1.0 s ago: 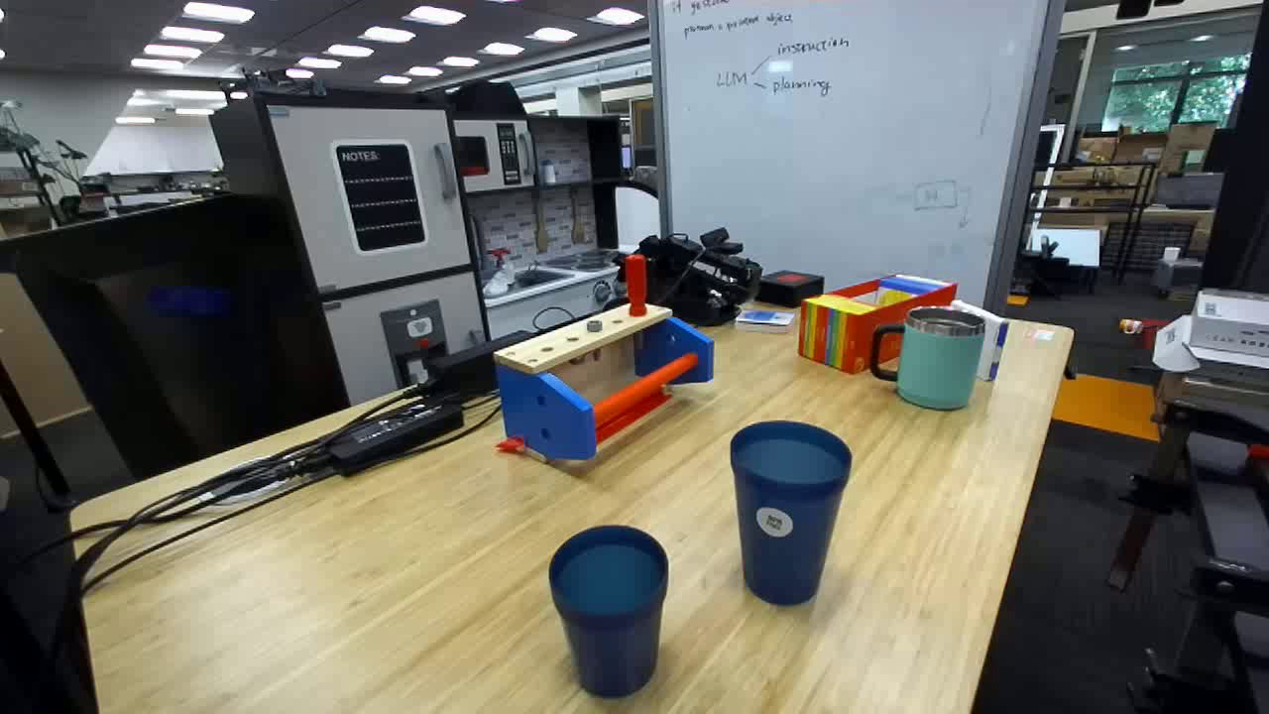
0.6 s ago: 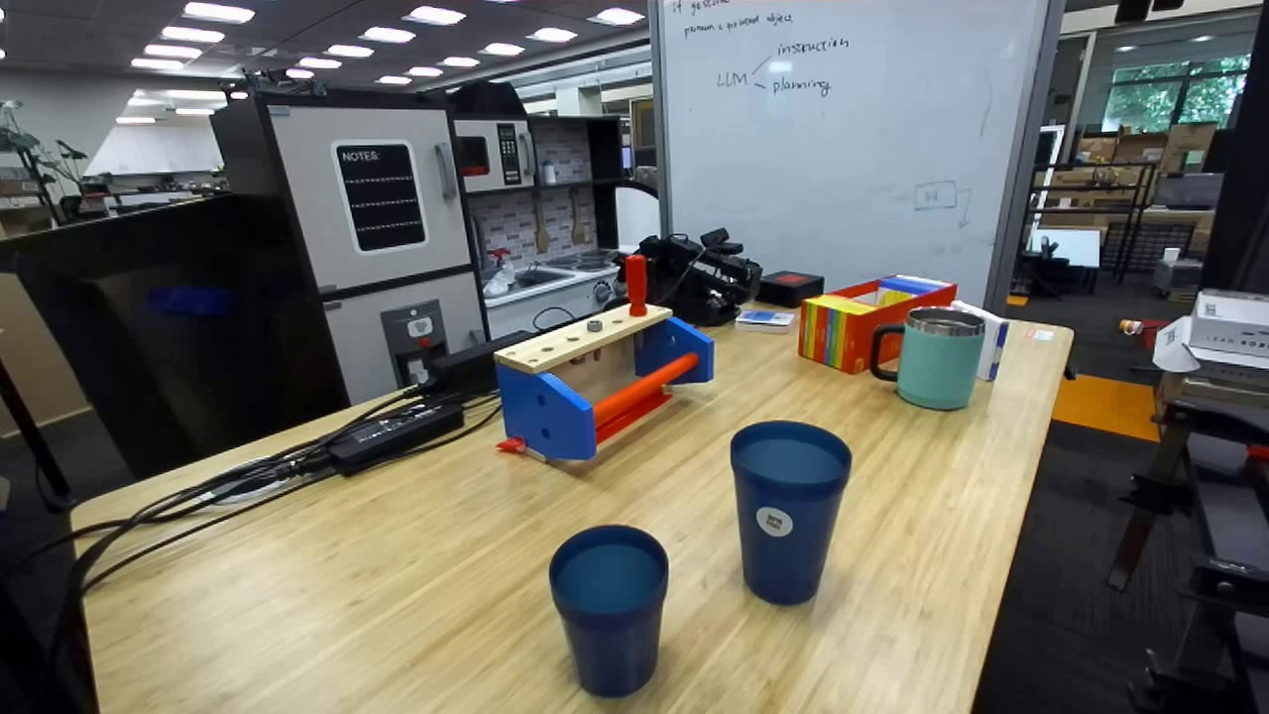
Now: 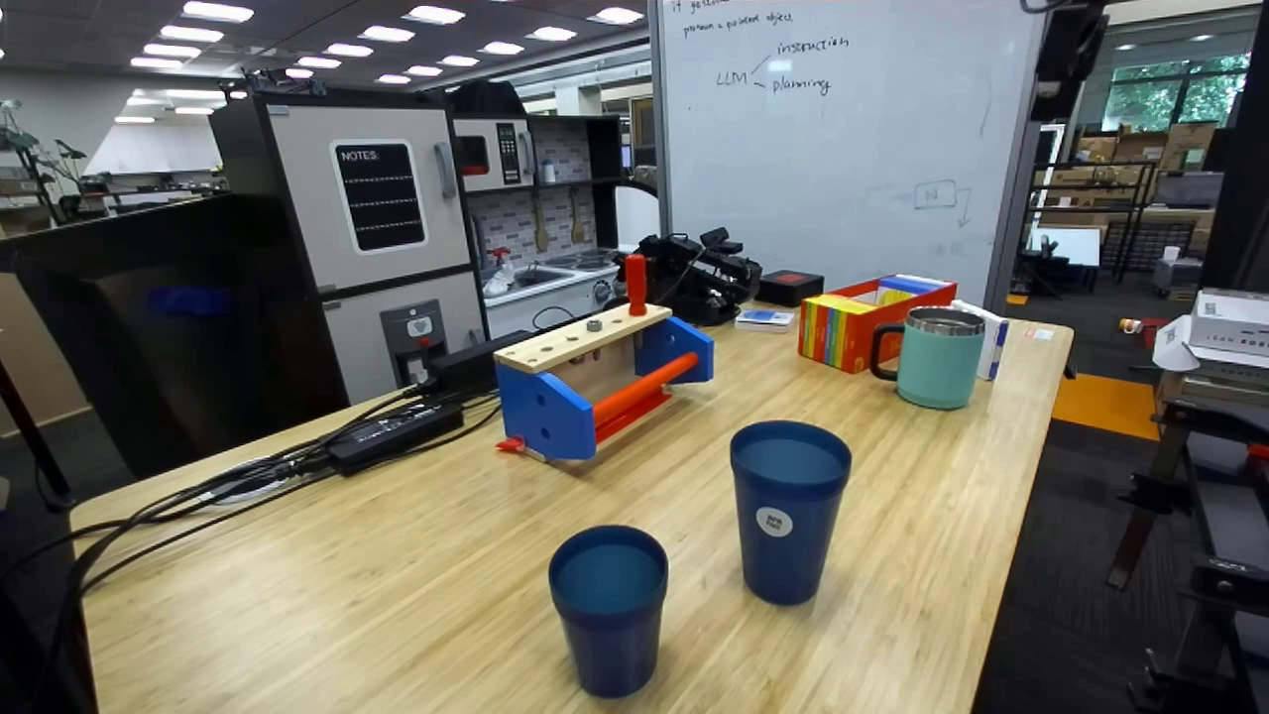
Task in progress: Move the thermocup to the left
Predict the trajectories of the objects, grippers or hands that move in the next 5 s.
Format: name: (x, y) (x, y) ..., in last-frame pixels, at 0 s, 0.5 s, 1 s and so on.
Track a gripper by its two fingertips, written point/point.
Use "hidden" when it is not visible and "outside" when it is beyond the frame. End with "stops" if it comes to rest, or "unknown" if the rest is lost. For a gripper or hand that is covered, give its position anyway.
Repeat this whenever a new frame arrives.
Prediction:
mint green thermocup: (936, 359) (936, 359) (936, 359) (937, 358) (939, 358) (943, 351) (958, 320) (937, 260) (906, 232) stops
gripper: (1058, 115)/(1044, 119) (983, 194)/(981, 191) (949, 254)/(946, 258) (940, 302)/(939, 309) (951, 326)/(949, 331) (962, 316)/(961, 317) (961, 285)/(961, 285) (940, 219)/(941, 219) (888, 193)/(890, 194) (864, 196)/(866, 197) (878, 192)/(881, 193)

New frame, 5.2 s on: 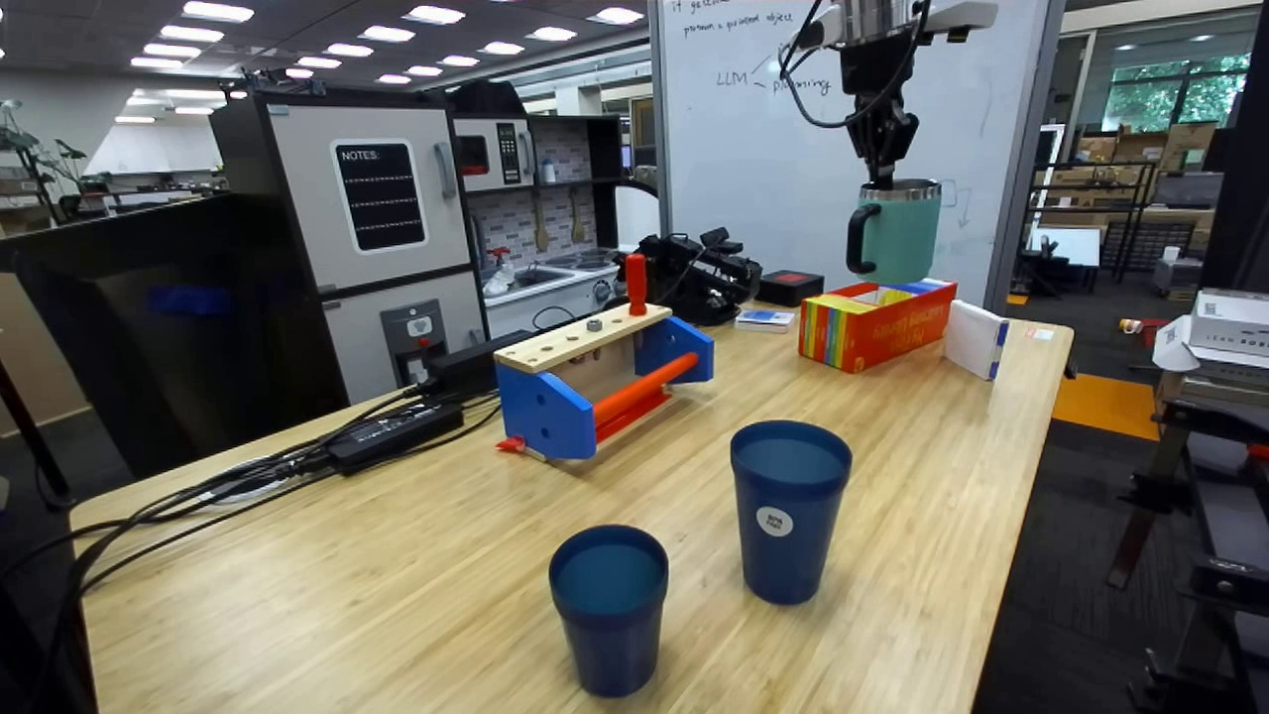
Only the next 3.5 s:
mint green thermocup: (898, 232) (856, 249) (814, 266) (777, 284) (794, 315) (789, 353) (791, 379) (791, 379)
gripper: (878, 192)/(881, 193) (869, 198)/(872, 199) (804, 211)/(806, 212) (754, 240)/(756, 242) (771, 269)/(774, 270) (761, 311)/(764, 312) (759, 334)/(769, 338) (750, 310)/(791, 325)

